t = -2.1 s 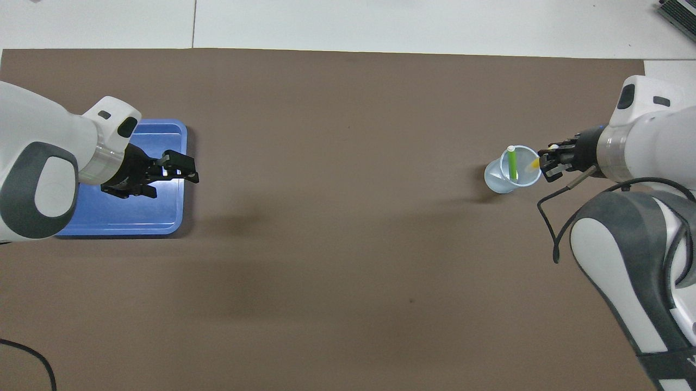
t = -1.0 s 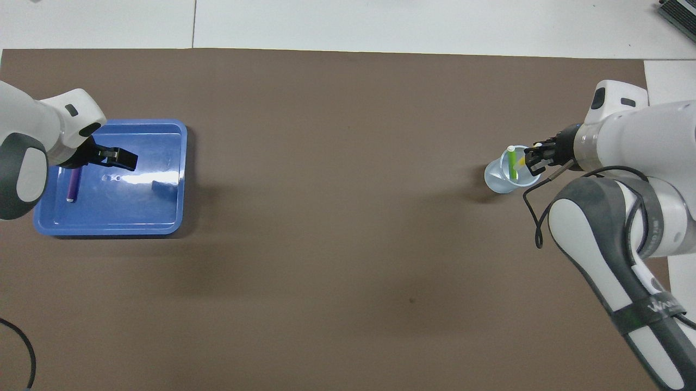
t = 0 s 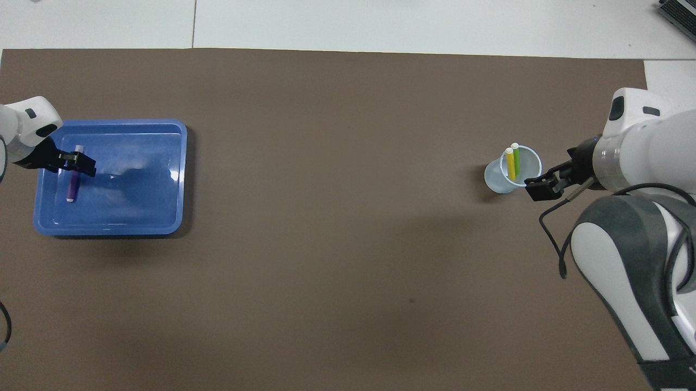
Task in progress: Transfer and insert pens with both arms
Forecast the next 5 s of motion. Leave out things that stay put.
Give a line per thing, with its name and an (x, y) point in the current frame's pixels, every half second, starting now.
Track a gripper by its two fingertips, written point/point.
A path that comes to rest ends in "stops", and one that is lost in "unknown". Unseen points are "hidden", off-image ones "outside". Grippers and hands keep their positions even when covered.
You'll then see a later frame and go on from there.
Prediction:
purple pen: (75, 175) (75, 175) (75, 175) (75, 175) (75, 175) (75, 175) (73, 176) (71, 176) (73, 179) (100, 189) (145, 190)
robot's left gripper: (90, 171)/(55, 167) (100, 167)/(67, 164) (98, 167)/(64, 164) (96, 160)/(62, 156) (98, 162)/(65, 157) (95, 165)/(69, 162) (90, 166)/(75, 164) (78, 167)/(72, 166) (76, 166)/(70, 166) (104, 179)/(98, 179) (149, 180)/(143, 183)
robot's right gripper: (572, 160)/(532, 189) (578, 193)/(537, 221) (584, 212)/(540, 237) (584, 217)/(538, 238) (557, 219)/(508, 229) (535, 207)/(486, 212) (530, 192)/(482, 196) (529, 188)/(481, 192) (512, 191)/(468, 187) (479, 188)/(436, 176) (444, 172)/(407, 148)

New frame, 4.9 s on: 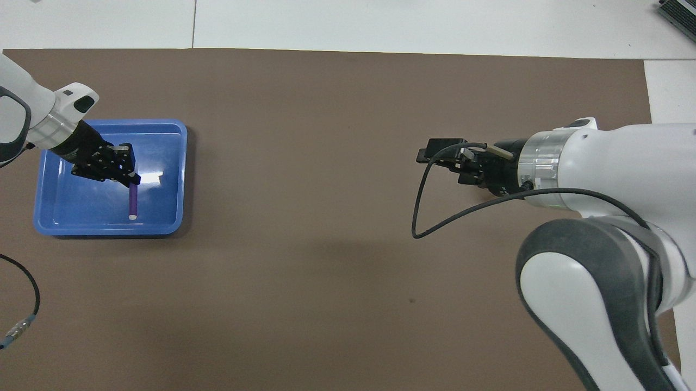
purple pen: (133, 191) (184, 188) (230, 187) (289, 180) (316, 176) (316, 172) (315, 179) stops
robot's left gripper: (139, 180)/(133, 182) (187, 181)/(181, 186) (237, 183)/(232, 189) (285, 173)/(281, 180) (314, 165)/(311, 172) (313, 166)/(310, 173) (310, 173)/(306, 180) stops
robot's right gripper: (456, 175)/(418, 155) (417, 164)/(384, 136) (363, 177)/(328, 150) (345, 186)/(308, 162) (348, 191)/(311, 173) (353, 186)/(321, 173) (353, 178)/(331, 169) (350, 177)/(327, 168) (347, 179)/(325, 170) (345, 183)/(325, 175) (341, 186)/(325, 179)

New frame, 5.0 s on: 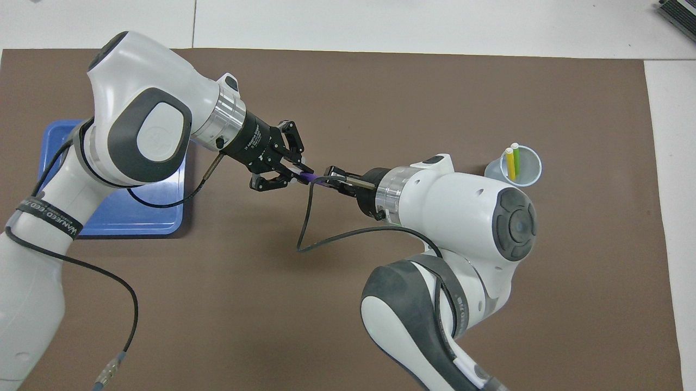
purple pen: (313, 178) (319, 181) (326, 183) (332, 184) (372, 177) (453, 172) (544, 168) (574, 169) (564, 166) (561, 157) (556, 150)
robot's left gripper: (309, 172)/(305, 180) (308, 173)/(304, 180) (307, 172)/(303, 181) (304, 148)/(285, 191) (283, 152)/(260, 192) (257, 151)/(226, 187) (224, 144)/(188, 175) (183, 139)/(140, 162) (153, 138)/(105, 144) (141, 136)/(90, 133) (66, 165)/(2, 157)
robot's right gripper: (341, 186)/(325, 179) (335, 184)/(325, 180) (334, 183)/(324, 179) (337, 182)/(329, 179) (391, 169)/(383, 168) (458, 168)/(449, 170) (576, 157)/(570, 164) (577, 164)/(572, 172) (566, 159)/(562, 168) (567, 151)/(563, 159) (558, 142)/(554, 151)

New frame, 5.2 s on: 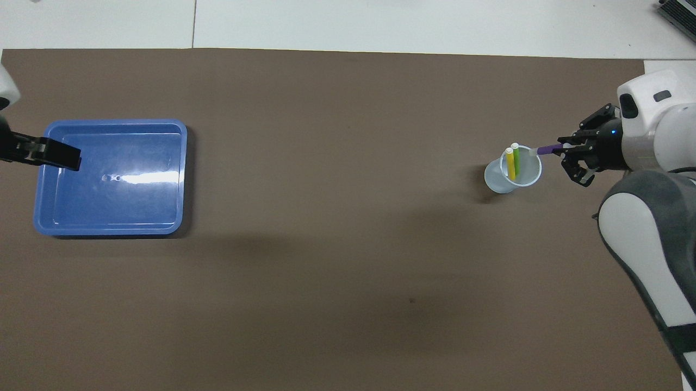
purple pen: (555, 148) (534, 163) (511, 172) (507, 165) stops
robot's right gripper: (549, 144)/(545, 152) (539, 156)/(536, 164) (547, 143)/(533, 178) (554, 139)/(536, 182) (578, 144)/(550, 184) (614, 152)/(568, 177) (632, 187)/(578, 192) (641, 211)/(580, 213) (666, 186)/(605, 183) (645, 177)/(586, 175) (642, 189)/(585, 195)

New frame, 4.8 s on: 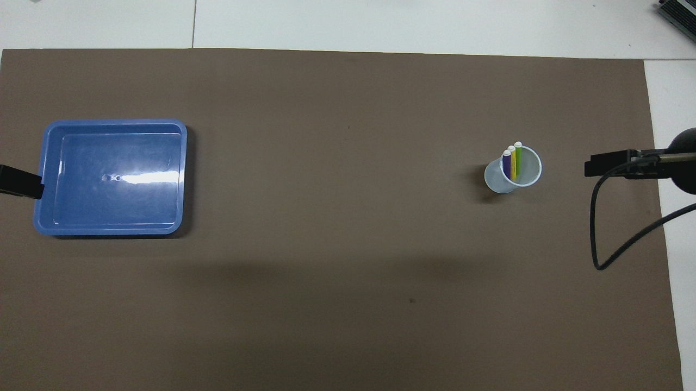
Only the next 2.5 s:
robot's right gripper: (646, 172)/(588, 171) (646, 198)/(589, 206) (648, 196)/(590, 205) stops

